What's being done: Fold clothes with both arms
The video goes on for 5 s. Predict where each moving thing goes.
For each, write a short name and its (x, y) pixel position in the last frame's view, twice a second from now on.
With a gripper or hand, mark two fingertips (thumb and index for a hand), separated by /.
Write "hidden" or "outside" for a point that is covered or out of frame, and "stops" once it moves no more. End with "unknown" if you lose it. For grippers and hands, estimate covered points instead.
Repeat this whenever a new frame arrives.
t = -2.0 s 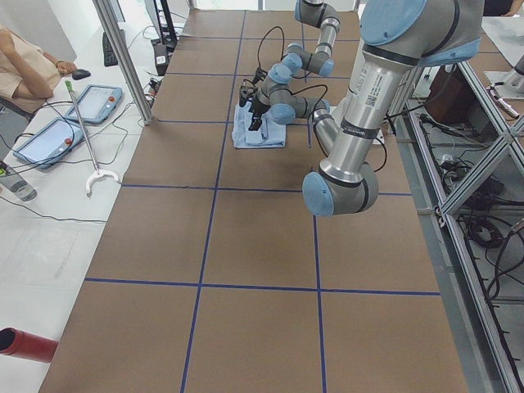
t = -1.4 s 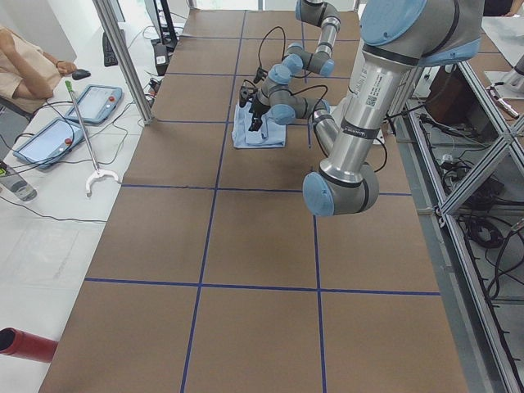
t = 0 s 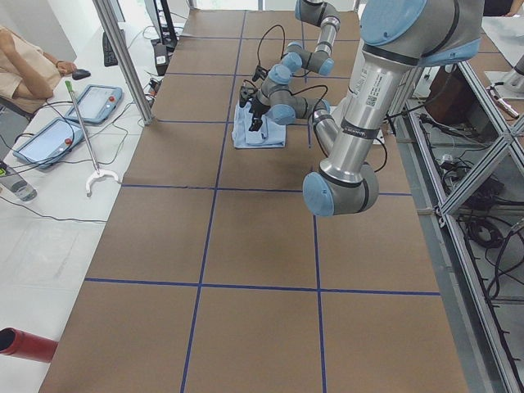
robot's left gripper: (250, 130)/(251, 113) (251, 130)/(251, 114) (251, 137)/(251, 121) (251, 140)/(250, 125) (258, 137)/(257, 126) (260, 136)/(259, 124) (260, 138)/(259, 126) (260, 139)/(259, 128) (260, 136)/(259, 132) (255, 134)/(255, 133) (235, 133)/(235, 133)
robot's right gripper: (247, 102)/(247, 102) (233, 101)/(233, 101) (227, 102)/(230, 94) (227, 98)/(231, 87) stops

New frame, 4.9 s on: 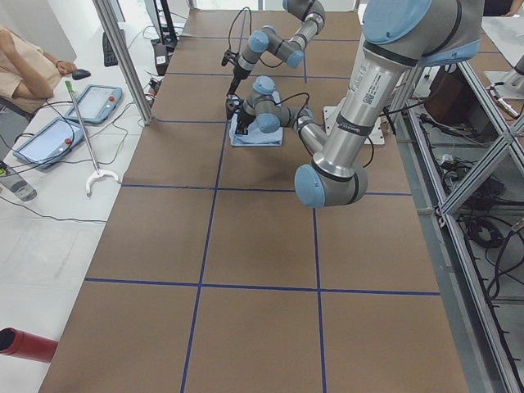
light blue shirt: (256, 121) (252, 123) (250, 124) (250, 125) (250, 126) (250, 126) (250, 126) (250, 126) (248, 125) stops
robot's left gripper: (238, 133)/(238, 133) (223, 137)/(223, 136) (218, 140)/(219, 133) (218, 143)/(222, 127) stops
robot's right gripper: (228, 97)/(233, 86) (228, 97)/(233, 86) (232, 98)/(236, 88) (248, 111)/(250, 99) (253, 115)/(254, 105) (255, 117)/(256, 107) (255, 117)/(255, 110) (252, 112)/(252, 112) (239, 103)/(239, 103) (229, 97)/(229, 97) (221, 100)/(224, 94)

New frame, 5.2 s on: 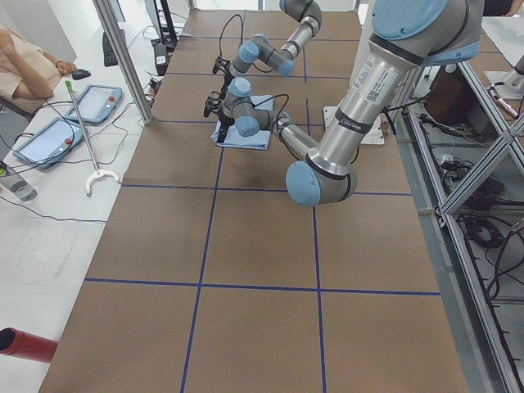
human hand on the left: (1, 34)/(1, 28) (1, 34)/(1, 28) (1, 34)/(1, 28) (1, 34)/(1, 28) (1, 34)/(1, 28) (1, 34)/(1, 28) (1, 34)/(1, 28) (4, 34)/(4, 29) (21, 37)/(24, 32) (38, 41)/(44, 36) (49, 44)/(57, 41)
human hand on the right: (72, 65)/(76, 69) (72, 65)/(76, 69) (72, 65)/(76, 69) (72, 65)/(76, 69) (72, 65)/(76, 69) (72, 65)/(76, 69) (72, 65)/(76, 69) (71, 63)/(75, 67) (64, 56)/(70, 59) (58, 48)/(64, 51) (54, 44)/(62, 47)
robot's left gripper: (221, 142)/(224, 126) (230, 143)/(233, 128) (226, 143)/(228, 129) (210, 148)/(213, 135) (203, 143)/(207, 128) (206, 137)/(214, 123) (202, 158)/(216, 144) (195, 205)/(215, 190) (209, 264)/(225, 241) (236, 282)/(247, 254) (242, 284)/(251, 255)
robot's right gripper: (218, 99)/(221, 90) (214, 89)/(217, 78) (213, 88)/(217, 77) (216, 87)/(219, 76) (218, 86)/(221, 76) (221, 67)/(222, 58) (231, 33)/(230, 25) (243, 8)/(241, 1) (267, 8)/(265, 1) (273, 7)/(273, 0) (274, 7)/(273, 0)

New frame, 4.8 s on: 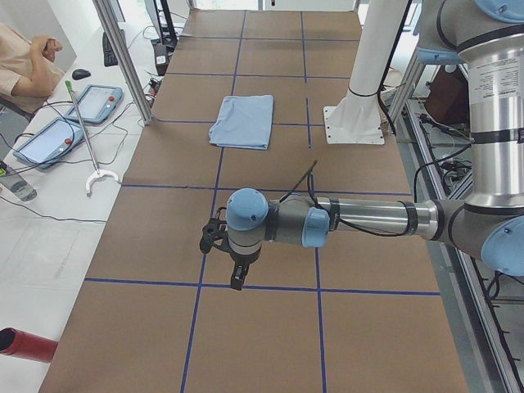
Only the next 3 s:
human hand on the left: (47, 43)/(55, 38) (51, 47)/(60, 44) (54, 51)/(65, 49) (56, 51)/(65, 47) (58, 54)/(66, 50) (61, 69)/(68, 73) (63, 81)/(70, 89)
human hand on the right: (54, 44)/(61, 47) (54, 44)/(63, 47) (54, 44)/(65, 46) (55, 43)/(66, 45) (58, 44)/(67, 45) (66, 51)/(74, 53) (71, 56)/(79, 60)

